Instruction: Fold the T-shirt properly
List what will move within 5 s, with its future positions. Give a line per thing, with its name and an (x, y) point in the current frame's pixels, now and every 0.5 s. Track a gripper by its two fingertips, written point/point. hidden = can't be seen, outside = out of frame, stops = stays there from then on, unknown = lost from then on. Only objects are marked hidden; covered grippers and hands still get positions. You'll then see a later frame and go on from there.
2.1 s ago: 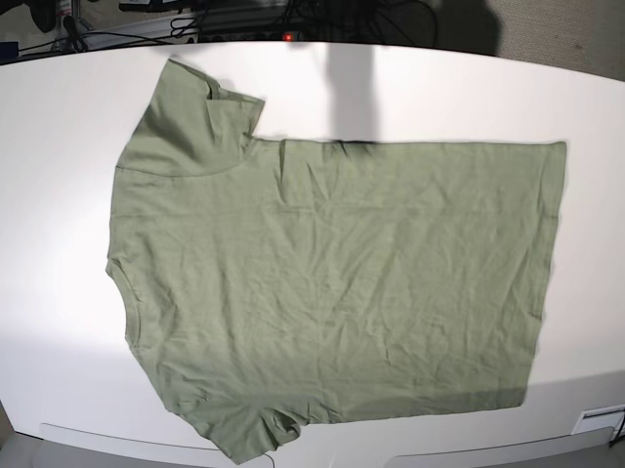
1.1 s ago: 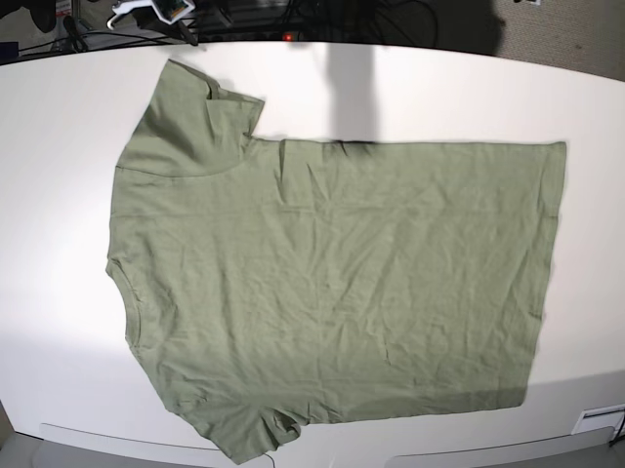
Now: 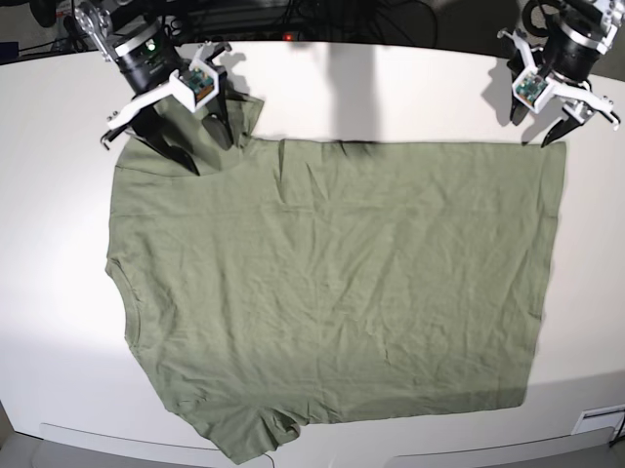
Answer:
robot's left gripper: (539, 141)/(515, 119) (557, 142)/(543, 115) (587, 146)/(574, 120) (546, 147)/(538, 121) (548, 152)/(540, 127) (541, 144)/(533, 119) (526, 126)/(526, 125) stops
robot's right gripper: (229, 132)/(203, 158) (196, 114)/(171, 136) (197, 97)/(175, 124) (206, 97)/(185, 126) (206, 97)/(185, 126) (213, 93)/(191, 123) (220, 85)/(199, 116) (225, 61)/(195, 102) (201, 52)/(174, 90) (188, 53)/(164, 89) (177, 61)/(173, 68)

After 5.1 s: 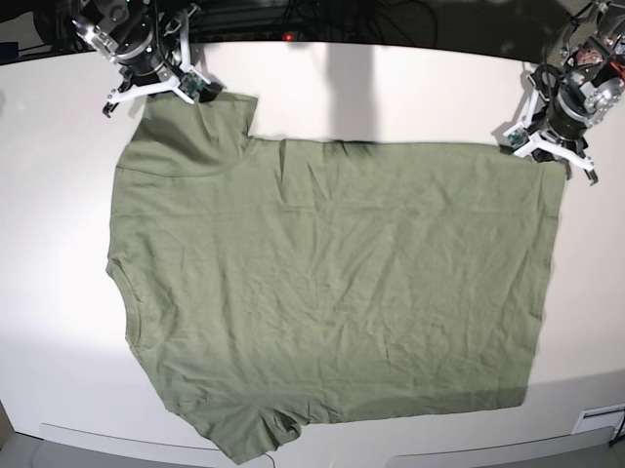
green T-shirt: (320, 271) (321, 268) (324, 270) (322, 275) (325, 290) (327, 302) (327, 307) stops
robot's left gripper: (527, 125)/(527, 124) (529, 122)/(529, 121) (516, 155)/(516, 153) (519, 198)/(518, 197) (522, 222)/(522, 220) (525, 246)/(524, 245) (542, 255)/(541, 253) (524, 254)/(524, 253) (527, 267)/(527, 266) (525, 272)/(524, 271) (530, 279)/(529, 278)
robot's right gripper: (178, 62)/(176, 64) (177, 104)/(176, 106) (181, 160)/(180, 161) (162, 182)/(161, 184) (154, 226)/(152, 227) (146, 274)/(144, 275) (141, 300)/(139, 301) (143, 301)/(142, 302) (157, 288)/(156, 289) stops

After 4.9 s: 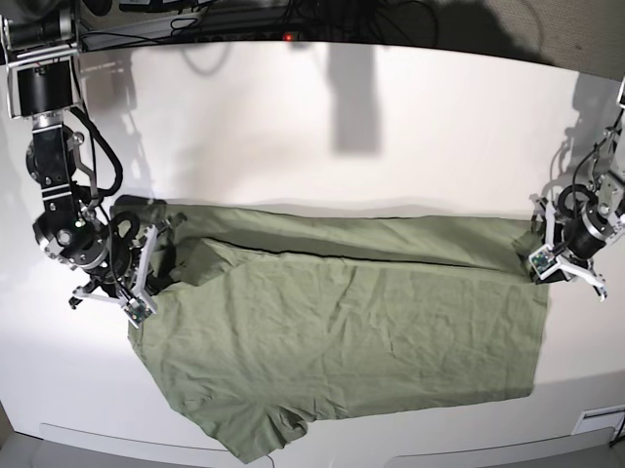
robot's left gripper: (533, 278)/(532, 277) (541, 301)/(534, 291) (549, 305)/(536, 297) (472, 264)/(458, 257) (480, 267)/(467, 259) stops
robot's right gripper: (157, 288)/(156, 289) (157, 287)/(156, 288) (156, 287)/(155, 288) (152, 306)/(151, 307) (167, 317)/(145, 334) (195, 310)/(172, 330) (194, 246)/(180, 272) (198, 259)/(188, 288) (237, 301)/(220, 326) (251, 316)/(232, 340) (236, 334)/(212, 353)

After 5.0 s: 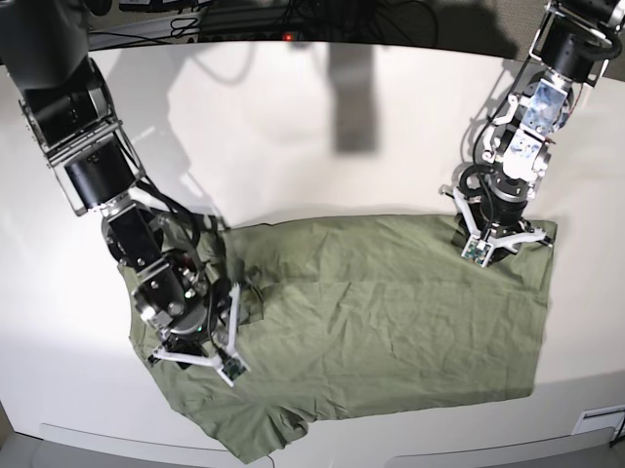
green T-shirt: (330, 314) (330, 315) (330, 314) (337, 307) (335, 304) (332, 298) (322, 272) (316, 246) (326, 219) (330, 197) (329, 184)
robot's left gripper: (482, 263)/(469, 256) (482, 263)/(469, 255) (482, 252)/(468, 244) (507, 223)/(494, 216) (489, 237)/(476, 231) (511, 214)/(499, 208) (509, 186)/(497, 180) (497, 156)/(484, 152) (510, 89)/(497, 85) (506, 75)/(493, 71) (499, 52)/(485, 47)
robot's right gripper: (234, 326)/(212, 346) (206, 295)/(179, 304) (196, 236)/(171, 244) (189, 220)/(164, 230) (188, 219)/(163, 229) (187, 195)/(164, 207) (189, 138)/(166, 151) (167, 106)/(144, 119) (164, 107)/(141, 121) (169, 76)/(146, 90) (169, 74)/(145, 90)

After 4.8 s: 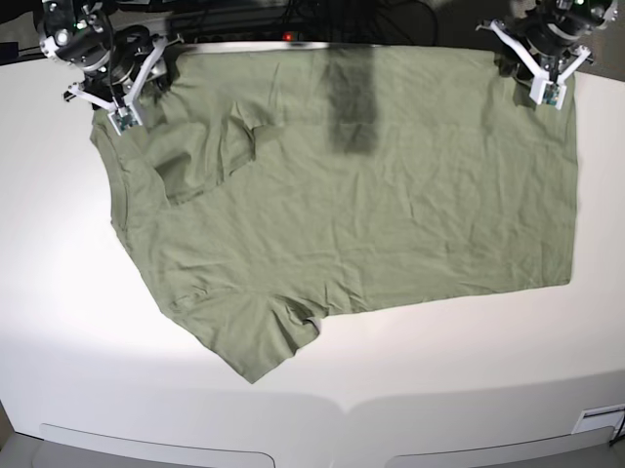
green T-shirt: (329, 185) (329, 181) (326, 180) (327, 180) (333, 177) (340, 174) stops
robot's left gripper: (499, 51)/(485, 47) (502, 53)/(489, 48) (503, 57)/(490, 51) (504, 62)/(491, 56) (518, 65)/(505, 57) (530, 77)/(516, 71) (539, 99)/(524, 91) (563, 113)/(523, 89) (563, 113)/(522, 89) (555, 129)/(513, 105) (572, 240)/(526, 220)
robot's right gripper: (168, 73)/(144, 89) (165, 71)/(142, 87) (153, 78)/(129, 93) (153, 103)/(128, 119) (153, 104)/(128, 121) (157, 110)/(132, 126) (158, 123)/(132, 139) (158, 124)/(133, 140) (167, 117)/(124, 144) (173, 132)/(129, 159) (185, 227)/(137, 250)

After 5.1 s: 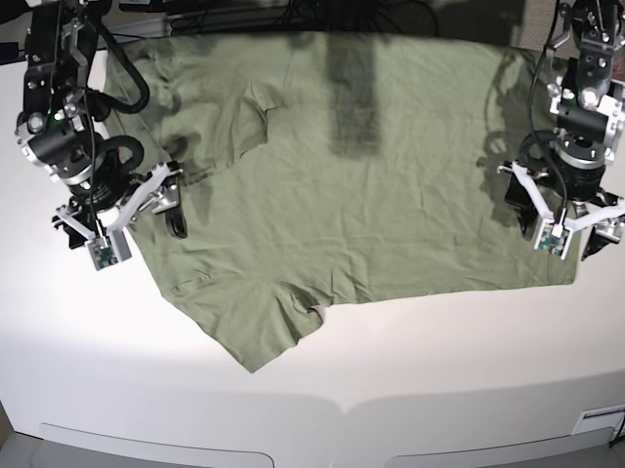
robot's left gripper: (575, 252)/(529, 233) (573, 274)/(527, 256) (607, 307)/(575, 297) (582, 262)/(553, 265) (567, 259)/(539, 264) (555, 260)/(528, 267) (554, 260)/(528, 268) (540, 268)/(538, 269) (541, 273)/(539, 273) stops
robot's right gripper: (182, 235)/(134, 257) (185, 251)/(136, 271) (206, 271)/(156, 291) (205, 266)/(156, 286) (205, 266)/(156, 286) (205, 267)/(156, 287) (205, 267)/(156, 287) (205, 267)/(156, 287) (183, 283)/(132, 302) (158, 320)/(117, 321) (175, 288)/(138, 286)

